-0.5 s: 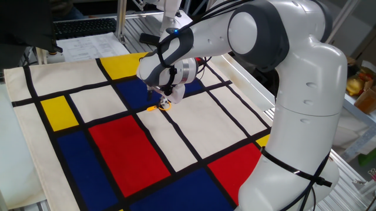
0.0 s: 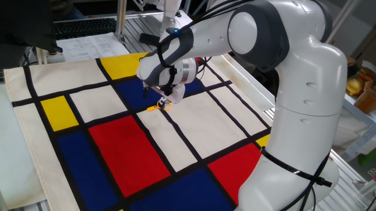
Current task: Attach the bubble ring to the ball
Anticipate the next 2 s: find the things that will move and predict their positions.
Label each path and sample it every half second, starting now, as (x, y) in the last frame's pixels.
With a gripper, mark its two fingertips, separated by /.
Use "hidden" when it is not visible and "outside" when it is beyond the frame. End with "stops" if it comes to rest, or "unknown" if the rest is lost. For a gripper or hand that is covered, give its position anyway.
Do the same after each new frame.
gripper: (154, 105)/(152, 104) (156, 107)/(149, 102) (163, 107)/(146, 97) (165, 106)/(146, 97) (168, 102)/(148, 95)

